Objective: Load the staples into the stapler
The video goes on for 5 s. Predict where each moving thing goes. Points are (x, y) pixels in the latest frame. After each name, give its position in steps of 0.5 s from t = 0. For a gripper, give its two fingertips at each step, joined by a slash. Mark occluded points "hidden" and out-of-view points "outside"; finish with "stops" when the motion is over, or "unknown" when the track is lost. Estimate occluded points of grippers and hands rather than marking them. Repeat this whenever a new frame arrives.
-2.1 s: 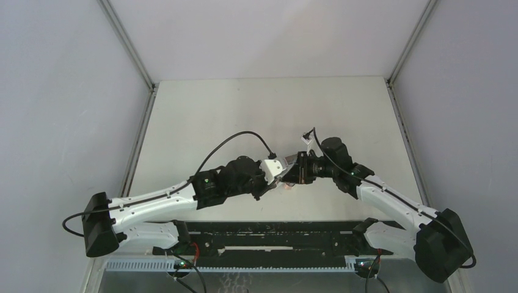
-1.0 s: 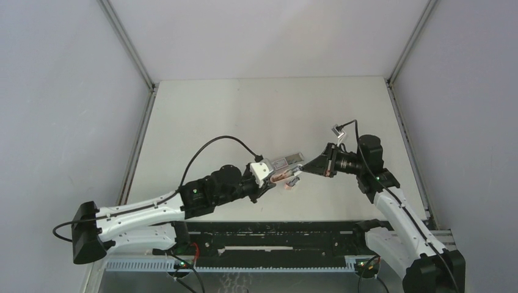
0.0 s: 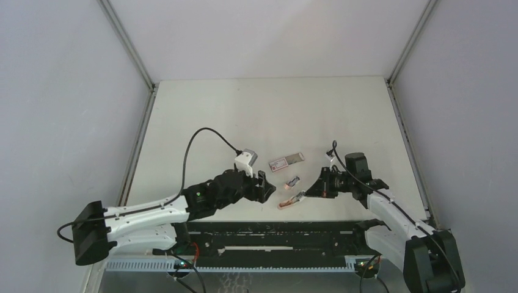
small pink stapler: (291, 200) (291, 200) (292, 196) (297, 189) (304, 186) stops
robot's left gripper: (260, 180)/(275, 186) (271, 186)/(285, 188) (274, 185)/(289, 186) (275, 183)/(290, 184) (276, 185)/(290, 186) (281, 184)/(289, 184) (281, 179)/(289, 180) (269, 168)/(285, 168) (266, 166)/(279, 165) (269, 165)/(281, 163) (277, 156)/(288, 154)
robot's right gripper: (305, 194)/(306, 194) (305, 194)/(306, 194) (306, 190)/(308, 191) (311, 181)/(316, 184) (315, 187)/(315, 187) (315, 184)/(316, 184) (316, 184)/(318, 185) (311, 164)/(319, 165) (295, 153)/(303, 153) stops

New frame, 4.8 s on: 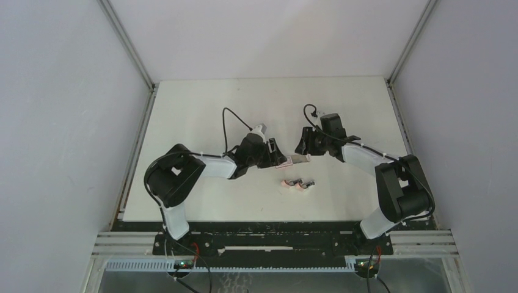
robot's left gripper: (274, 161)/(286, 158) (284, 148)/(295, 147) (270, 137)/(282, 138) (249, 138)/(263, 138) (235, 140)/(250, 139) (232, 142)/(247, 141) stops
robot's right gripper: (296, 150)/(304, 150) (301, 154)/(305, 153) (295, 160)/(300, 159) (298, 163)/(301, 162) stops

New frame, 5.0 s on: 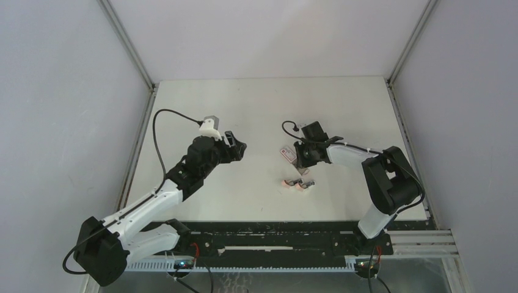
robot's left gripper: (230, 146)/(245, 144) (228, 146)/(243, 144) (229, 143)/(244, 143) (233, 146)/(247, 147) (223, 154)/(238, 155) stops
robot's right gripper: (297, 166)/(299, 166) (299, 166)/(299, 166) (302, 156)/(302, 156) (300, 161)/(305, 160) (296, 162)/(301, 161) (295, 164)/(300, 162) (294, 162)/(299, 160) (294, 164)/(299, 162) (295, 162)/(296, 162) (289, 157)/(290, 157) (291, 162)/(296, 161)

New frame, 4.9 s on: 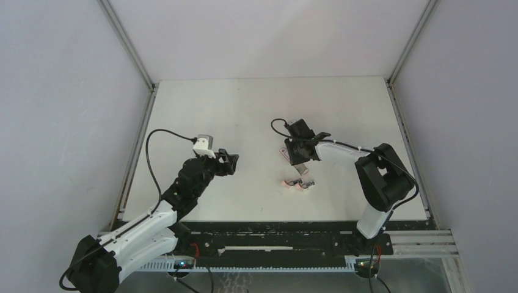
robot's right gripper: (291, 162)/(296, 161) (292, 159)/(296, 158) (294, 160)/(295, 160) (284, 155)/(284, 155) (258, 170)/(259, 170) (258, 169)/(259, 169) (262, 167)/(264, 167) (266, 166)/(272, 164) (259, 158)/(264, 155) (258, 167)/(262, 164) (258, 170)/(263, 167)

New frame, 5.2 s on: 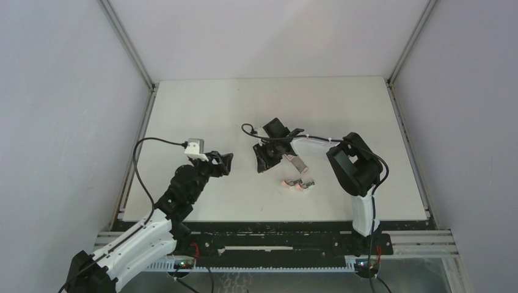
small pink stapler: (292, 183) (292, 183) (292, 183) (292, 183) (292, 183) (292, 183) (292, 183) (292, 183) (291, 181) (283, 179) (271, 186)
robot's left gripper: (216, 152)/(231, 153) (216, 152)/(231, 153) (215, 152)/(231, 153) (215, 152)/(231, 153) (215, 153)/(231, 153) (222, 155)/(236, 156) (263, 174)/(275, 173) (281, 181)/(291, 177) (286, 183)/(289, 181) (268, 173)/(268, 173) (259, 179)/(259, 179)
robot's right gripper: (258, 171)/(262, 169) (260, 171)/(263, 168) (260, 171)/(262, 168) (260, 171)/(262, 169) (261, 171)/(262, 170) (262, 166)/(264, 164) (297, 159)/(298, 158) (303, 158)/(305, 157) (304, 156)/(305, 155) (300, 157)/(302, 157) (279, 172)/(280, 171)

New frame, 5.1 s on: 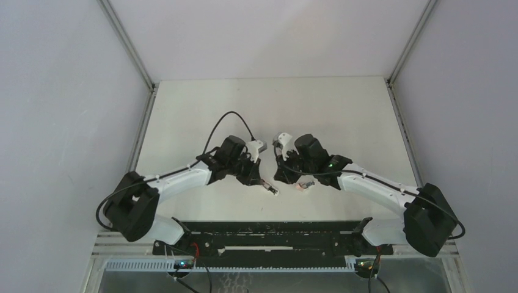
small pink stapler: (269, 187) (267, 188) (263, 181) (262, 180) (262, 180) (262, 180) (263, 181) (263, 179) (262, 174) stops
robot's left gripper: (260, 181)/(261, 182) (261, 180)/(264, 183) (260, 173)/(263, 176) (237, 161)/(248, 163) (231, 160)/(243, 161) (225, 161)/(238, 160) (223, 167)/(235, 164) (224, 166)/(235, 162) (240, 172)/(248, 169) (250, 175)/(258, 174) (252, 172)/(258, 171)
robot's right gripper: (275, 177)/(276, 176) (273, 185)/(274, 184) (275, 181)/(276, 180) (286, 181)/(288, 180) (283, 180)/(287, 177) (271, 172)/(279, 167) (256, 178)/(265, 172) (257, 178)/(259, 176) (259, 174)/(261, 171) stops

